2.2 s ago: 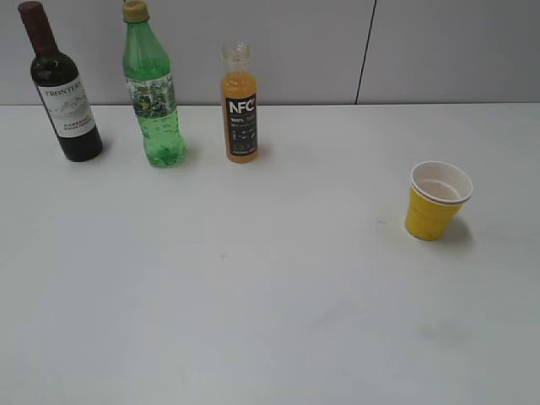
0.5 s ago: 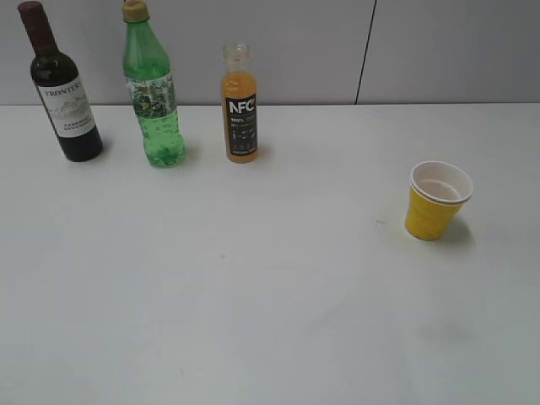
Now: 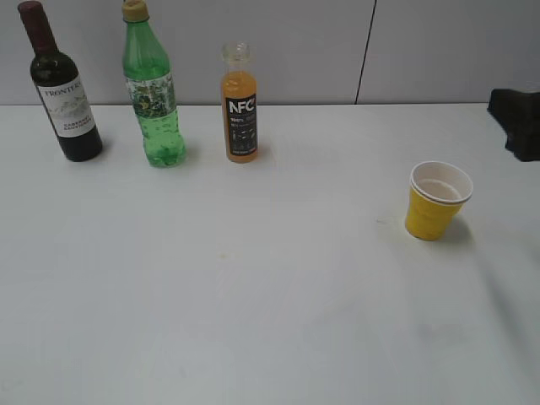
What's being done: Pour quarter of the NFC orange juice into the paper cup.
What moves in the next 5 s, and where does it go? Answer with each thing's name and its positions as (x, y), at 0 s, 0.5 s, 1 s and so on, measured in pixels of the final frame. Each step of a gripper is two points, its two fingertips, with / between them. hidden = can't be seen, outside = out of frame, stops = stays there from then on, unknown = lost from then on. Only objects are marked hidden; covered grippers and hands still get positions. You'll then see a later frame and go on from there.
yellow paper cup: (438, 200) (438, 200) (438, 200) (438, 200) (438, 200) (438, 200) (438, 200) (438, 200) (439, 199) (397, 196) (339, 191)
robot's right gripper: (505, 103)/outside (491, 166)/outside (460, 198)/(519, 195) (447, 241)/(501, 239) (436, 236)/(490, 235) (421, 235)/(473, 235) (412, 225)/(461, 228) (410, 218)/(458, 223) (416, 219)/(454, 222) (412, 216)/(446, 218) (314, 216)/(335, 196)

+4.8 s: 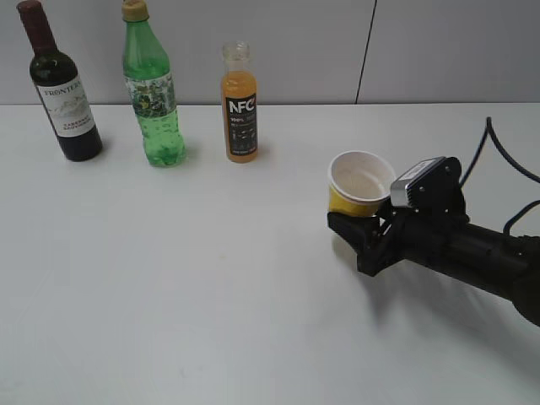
yellow paper cup: (359, 192) (295, 188) (240, 213) (245, 221) stops
robot's right gripper: (341, 214)/(367, 200) (274, 213)/(291, 189) (230, 232)/(244, 207) (236, 244)/(253, 214) (258, 249)/(276, 216) (314, 229)/(330, 197) (473, 90)/(520, 61) outside outside outside outside

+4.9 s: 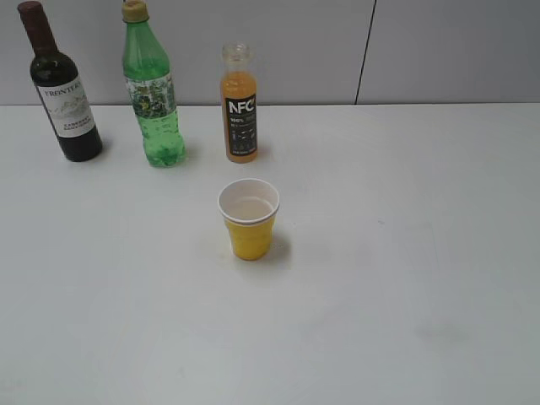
robot's left gripper: outside outside outside outside outside outside (49, 93)/(90, 107) (155, 108)/(185, 126) (196, 108)/(227, 127) (196, 113)/(229, 124) (211, 113)/(245, 124)

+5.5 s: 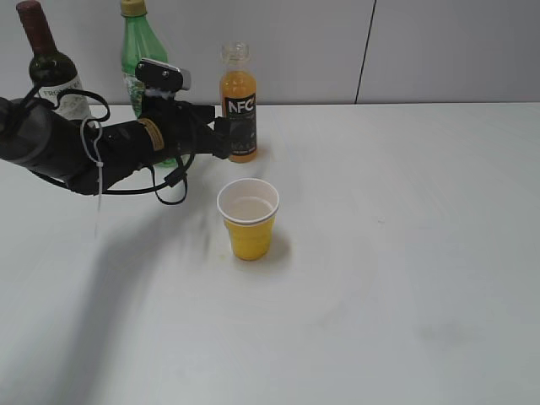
NFC orange juice bottle: (240, 105) (240, 105) (241, 104) (241, 104) (241, 103) (241, 103) (240, 102) (239, 102) (236, 49) (196, 81) (139, 141)
robot's left gripper: (209, 111)/(242, 122) (215, 114)/(238, 122) (217, 112)/(241, 121) (209, 111)/(243, 122) (221, 97)/(256, 109) (225, 87)/(260, 99) (233, 93)/(258, 102) (234, 93)/(257, 101) (232, 38)/(259, 48) (190, 51)/(221, 65) (138, 130)/(170, 148)

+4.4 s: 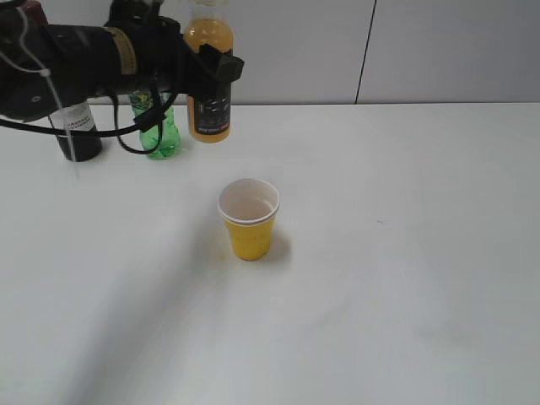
NFC orange juice bottle: (208, 68) (146, 136) (119, 148) (113, 131) (139, 152) (156, 164) (161, 166) (163, 167) (162, 165) (163, 162) (170, 153)
robot's left gripper: (204, 50)/(234, 63) (145, 122)/(176, 139) (130, 150)/(158, 174) (124, 118)/(146, 152) (148, 149)/(160, 187) (170, 160)/(178, 196) (170, 167)/(175, 204) (171, 160)/(172, 197) (167, 158)/(168, 195) (167, 158)/(168, 195) (187, 158)/(198, 194)

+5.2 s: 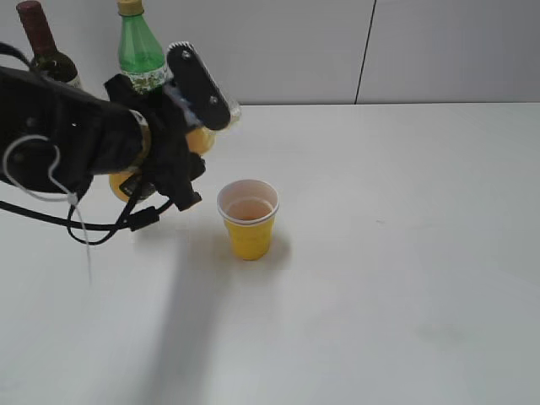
NFC orange juice bottle: (173, 149) (177, 117) (211, 100) (221, 103) (224, 110) (226, 118) stops
robot's left gripper: (176, 140)/(197, 172) (169, 103)/(193, 123) (211, 82)/(233, 96) (221, 84)/(243, 96) (223, 101)/(244, 113) (224, 101)/(248, 116) (212, 92)/(239, 108) (174, 100)/(203, 117) (55, 55)/(99, 75) outside outside

